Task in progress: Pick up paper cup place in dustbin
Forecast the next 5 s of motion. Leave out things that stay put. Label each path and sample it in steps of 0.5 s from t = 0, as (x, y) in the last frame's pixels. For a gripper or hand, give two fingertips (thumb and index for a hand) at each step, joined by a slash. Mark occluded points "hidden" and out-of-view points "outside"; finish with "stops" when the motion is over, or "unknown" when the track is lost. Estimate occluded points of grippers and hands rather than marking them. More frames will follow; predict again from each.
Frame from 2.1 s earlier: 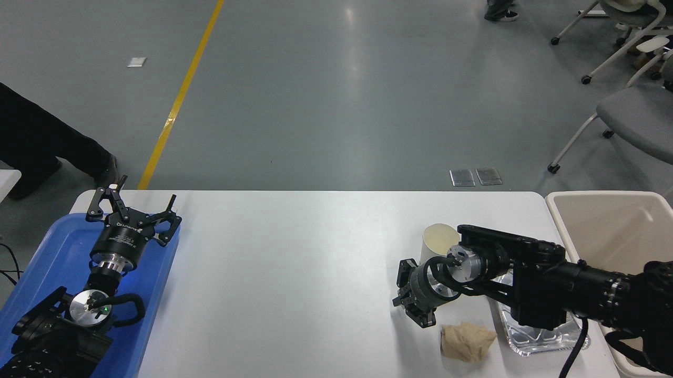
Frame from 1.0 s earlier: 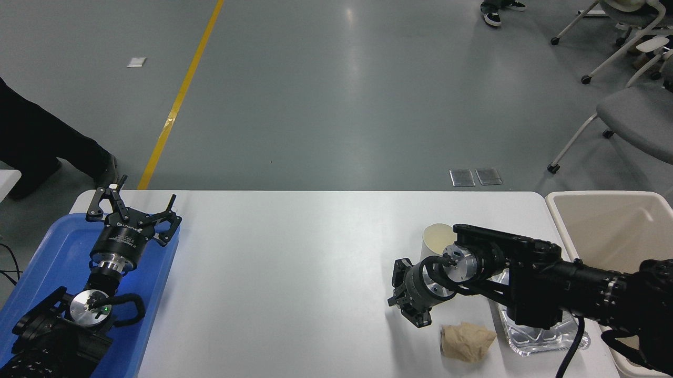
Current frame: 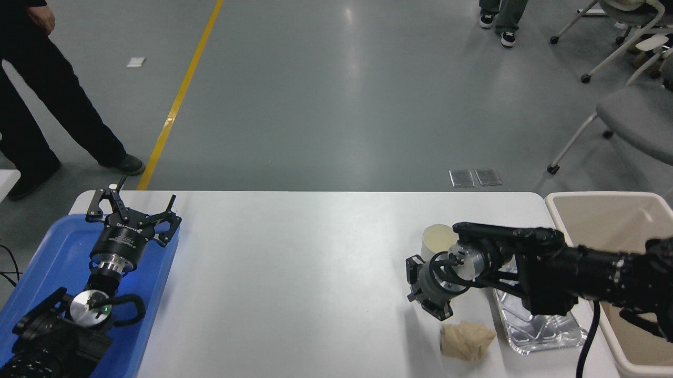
human hand on the left: outside outside (44, 63)/(46, 74) (74, 85)/(76, 95) (87, 92)/(89, 103) (116, 88)/(116, 98) (172, 68)/(169, 76) (199, 70)/(194, 77) (259, 76)/(255, 83) (306, 51)/(301, 58) outside
human hand on the right: (48, 30)/(54, 25) (81, 19)/(86, 25) (88, 20)/(92, 22) (100, 22)/(103, 26) outside (160, 26)/(163, 32) (190, 24)/(192, 30) (202, 25)/(205, 30) outside (309, 13)/(314, 19) outside
robot's right gripper: (421, 301)/(421, 301) (433, 253)/(433, 253) (410, 180)/(455, 185) (414, 163)/(465, 164) (437, 191)/(492, 185) (432, 184)/(482, 182) (426, 197)/(470, 194) (432, 226)/(472, 224) (442, 236)/(473, 235) (460, 243)/(466, 243) (455, 246)/(455, 246)

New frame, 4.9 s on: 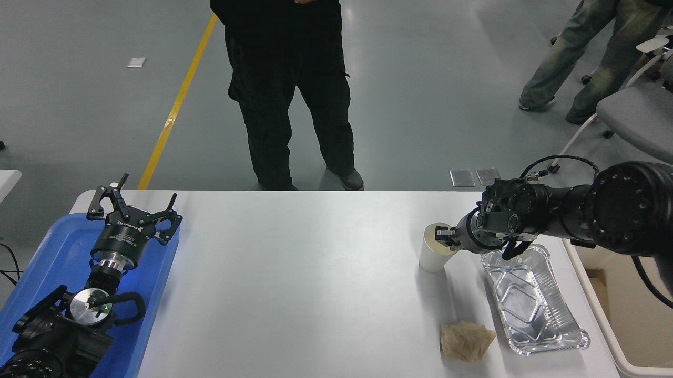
white paper cup: (439, 247) (446, 231) (445, 213) (448, 182) (486, 151) (595, 145) (644, 192) (665, 235) (656, 271) hidden hidden
robot's right gripper: (456, 248)/(456, 248) (466, 233)/(466, 233) (471, 218)/(471, 218) (477, 177)/(477, 177) (506, 149)/(506, 149) (627, 147)/(627, 147) outside outside outside outside outside

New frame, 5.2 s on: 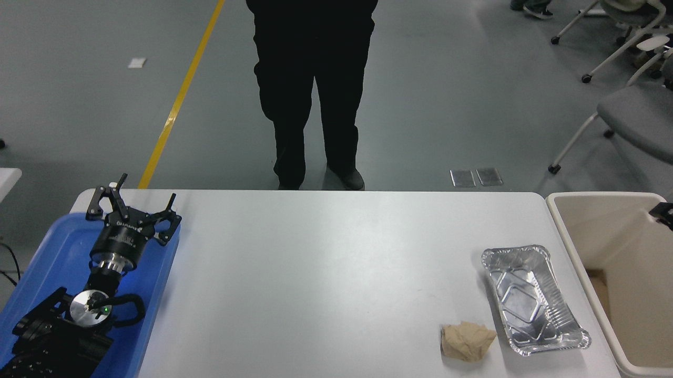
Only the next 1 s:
robot's right gripper: (664, 219)/outside (585, 205)/(637, 232) (508, 198)/(566, 210)

